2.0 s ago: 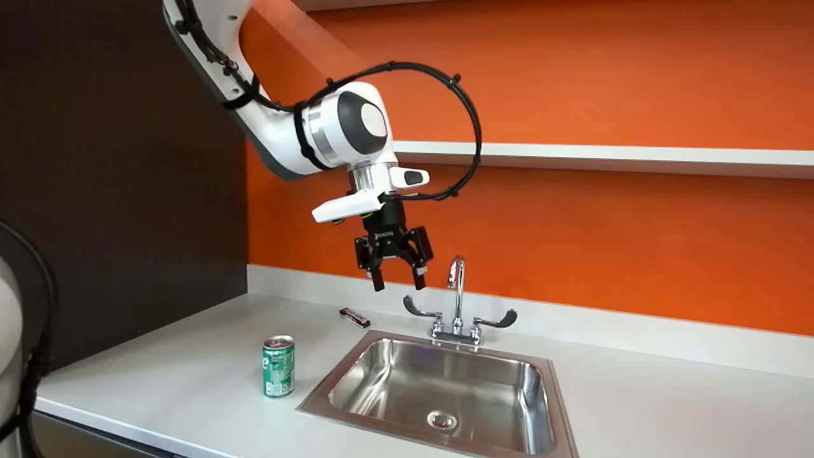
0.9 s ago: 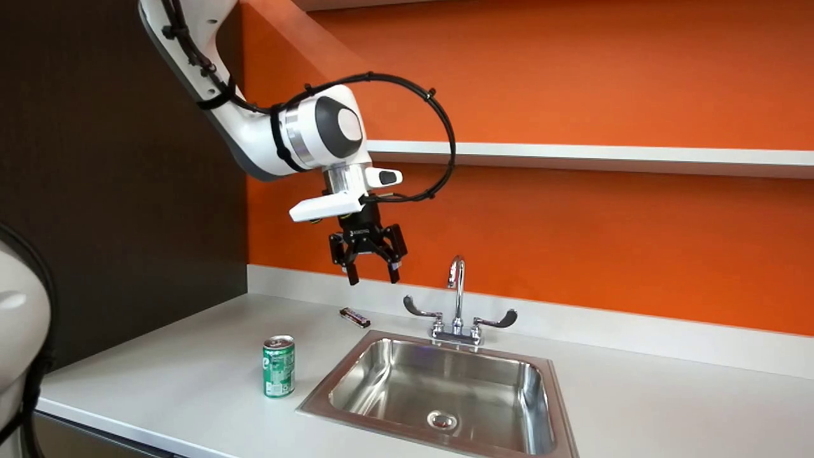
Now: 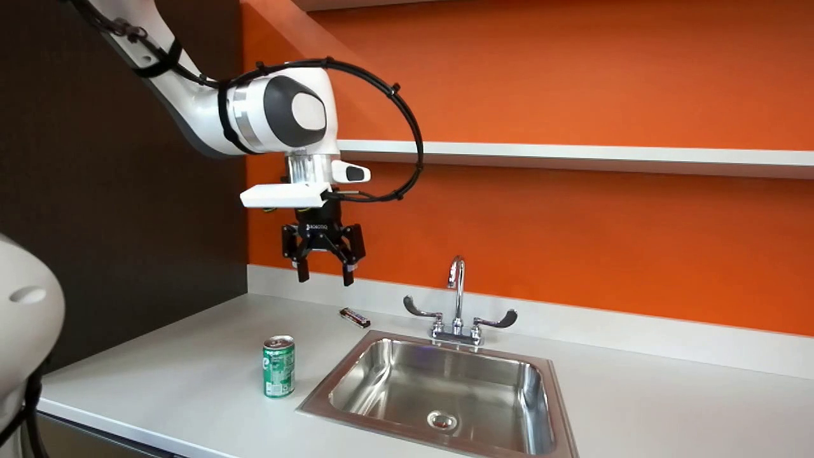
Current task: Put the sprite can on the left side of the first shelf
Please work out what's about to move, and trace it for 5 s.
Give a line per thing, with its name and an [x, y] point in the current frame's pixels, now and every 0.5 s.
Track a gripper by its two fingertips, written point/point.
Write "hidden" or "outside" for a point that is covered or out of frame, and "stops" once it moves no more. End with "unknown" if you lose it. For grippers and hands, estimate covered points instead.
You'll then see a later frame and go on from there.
gripper: [349, 284]/[306, 282] [329, 300]/[283, 297] [308, 309]/[260, 308] [291, 311]/[241, 311] [281, 326]/[231, 323] [283, 343]/[236, 337] [283, 354]/[237, 348] [282, 360]/[236, 353] [282, 360]/[236, 353] [279, 364]/[232, 357] [268, 374]/[221, 366]

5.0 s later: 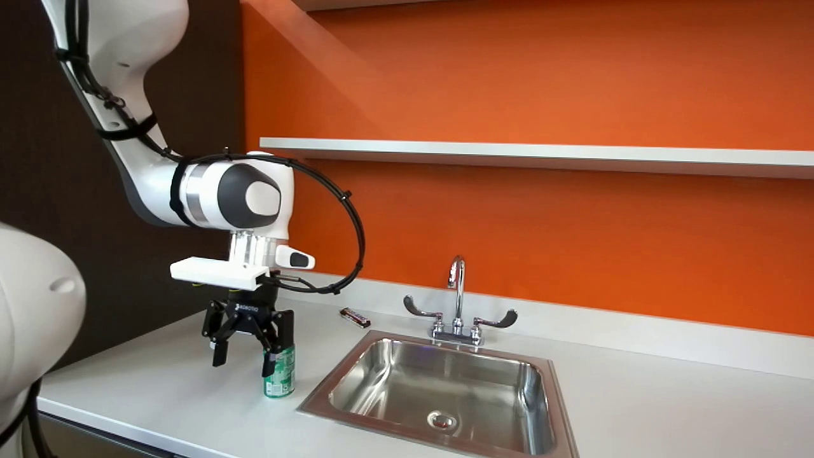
green sprite can: [279, 366] [279, 366] [279, 366] [279, 366] [279, 366] [279, 366] [278, 366] [277, 366] [276, 365] [273, 355] [270, 341]
gripper: [268, 374]/[221, 366] [262, 381]/[213, 373] [263, 384]/[216, 377] [271, 378]/[226, 371] [278, 371]/[238, 361] [284, 367]/[247, 355] [289, 363]/[255, 350] [292, 361]/[261, 347] [288, 365]/[267, 355] [289, 366]/[268, 356] [290, 357]/[268, 349]

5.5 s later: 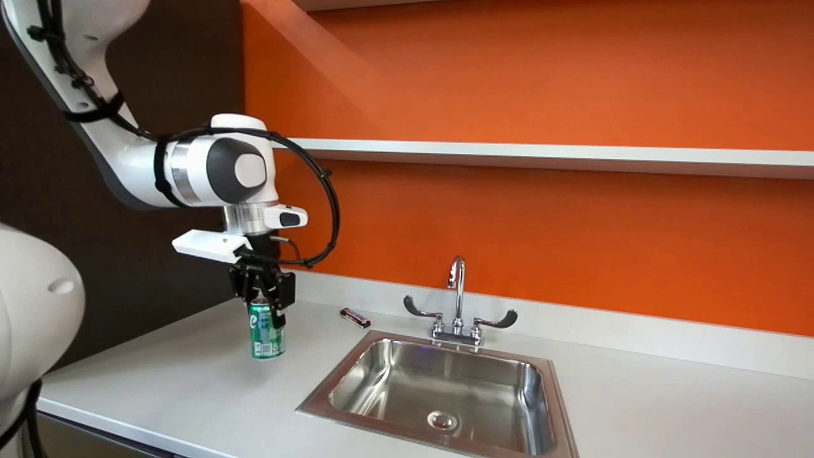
green sprite can: [266, 327] [257, 279] [251, 214] [251, 155] [264, 120] [278, 85] [296, 87] [318, 98] [325, 104] [332, 108] [336, 112]
gripper: [280, 326]/[257, 320] [272, 279]/[247, 276] [265, 209]/[240, 208] [262, 136]/[237, 136] [268, 90]/[243, 91] [291, 78]/[269, 79] [309, 82]/[289, 83] [329, 94]/[311, 95] [339, 103]/[322, 103] [343, 105]/[327, 105] [346, 109]/[330, 109]

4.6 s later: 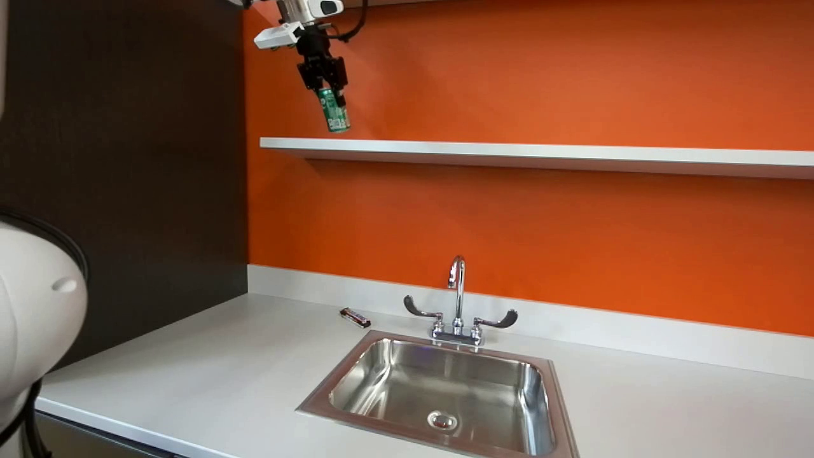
green sprite can: [333, 109] [336, 112] [339, 115] [347, 119] [355, 122] stops
gripper: [343, 106]/[327, 106] [346, 110]/[331, 110] [348, 112]/[333, 113] [350, 115]/[335, 116] [354, 112]/[334, 113] [355, 108]/[334, 109] [351, 99]/[330, 102] [338, 85]/[311, 91] [321, 92]/[285, 103] [292, 132]/[247, 142] [273, 188]/[224, 195]

